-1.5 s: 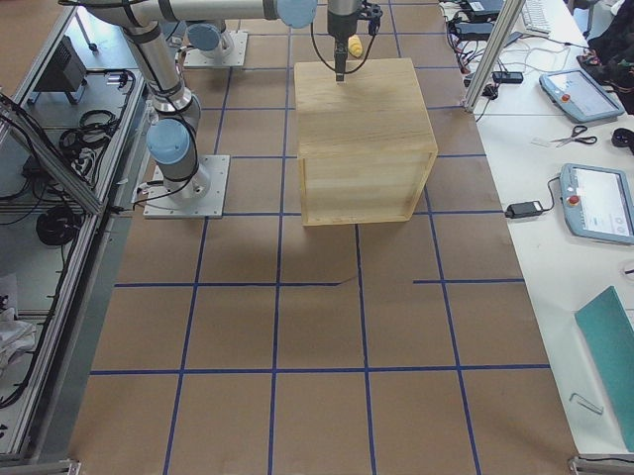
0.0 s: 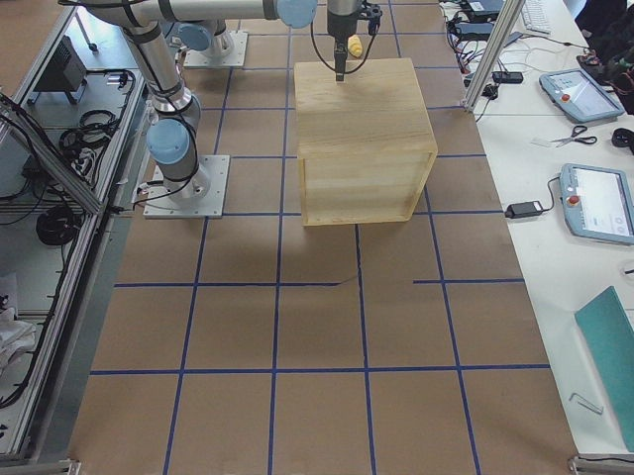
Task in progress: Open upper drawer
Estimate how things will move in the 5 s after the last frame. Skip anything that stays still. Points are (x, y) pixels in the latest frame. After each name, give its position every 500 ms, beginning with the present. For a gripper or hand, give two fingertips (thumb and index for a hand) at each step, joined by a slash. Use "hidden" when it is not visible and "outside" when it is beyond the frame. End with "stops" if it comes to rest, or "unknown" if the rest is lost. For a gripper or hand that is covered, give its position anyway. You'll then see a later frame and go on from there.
right gripper: outside outside (360, 54)/(360, 50) (358, 67)/(358, 63) (356, 71)/(356, 67) (355, 74)/(355, 70) stops

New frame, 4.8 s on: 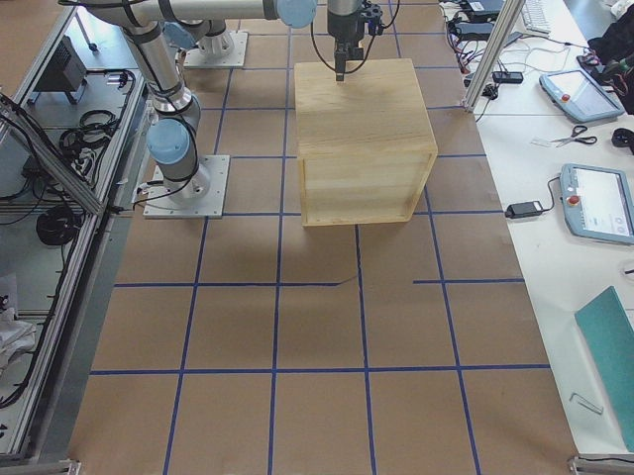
right gripper: (353, 78)/(353, 74) (353, 75)/(353, 71) (353, 74)/(353, 70) (353, 72)/(353, 68) (355, 69)/(355, 65) (356, 65)/(356, 61) (357, 60)/(357, 56) (359, 55)/(359, 51) stops

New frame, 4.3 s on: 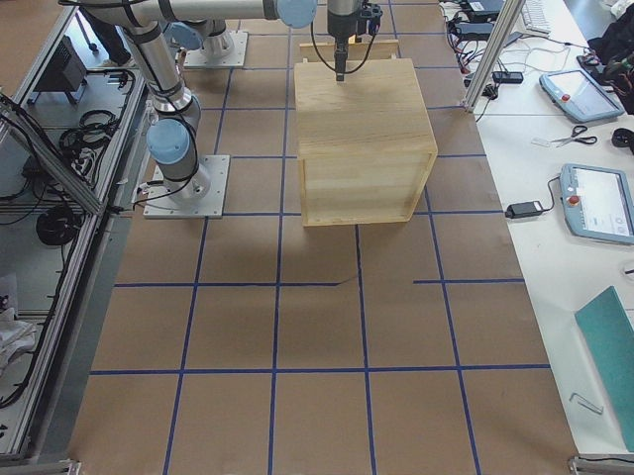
human hand: outside outside outside outside outside outside outside (70, 406)/(73, 417) (66, 381)/(69, 392) (61, 357)/(65, 368) (48, 361)/(52, 372)

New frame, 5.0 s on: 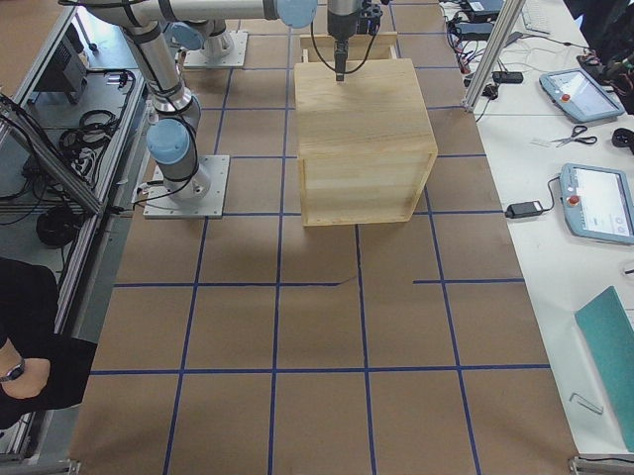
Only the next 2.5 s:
right gripper: (359, 46)/(359, 42) (358, 29)/(358, 25) outside outside outside outside

